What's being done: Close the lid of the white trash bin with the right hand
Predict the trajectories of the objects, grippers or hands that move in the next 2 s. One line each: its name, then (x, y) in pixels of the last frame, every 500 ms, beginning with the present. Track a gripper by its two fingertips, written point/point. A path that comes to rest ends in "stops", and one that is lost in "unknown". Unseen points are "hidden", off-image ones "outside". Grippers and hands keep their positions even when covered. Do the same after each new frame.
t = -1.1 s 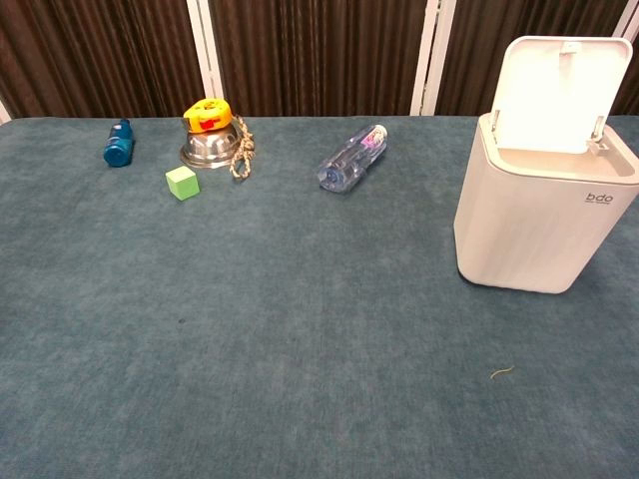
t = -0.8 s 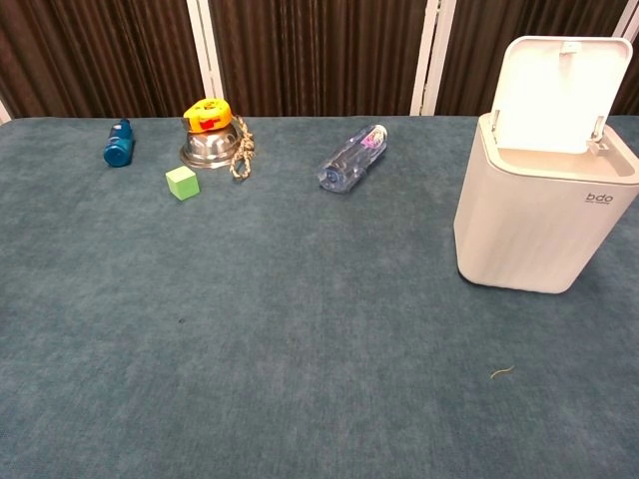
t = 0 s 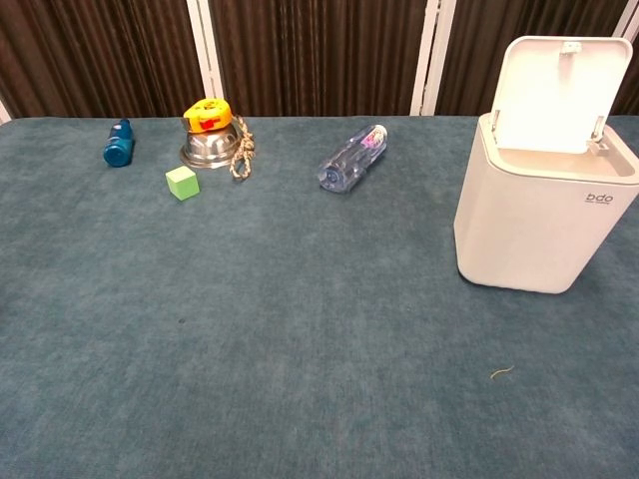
white trash bin lid: (558, 95) (558, 95) (562, 95) (566, 123) (561, 144)
right gripper: outside outside (582, 43)/(586, 46) (583, 104)/(587, 106) (574, 141)/(578, 143)

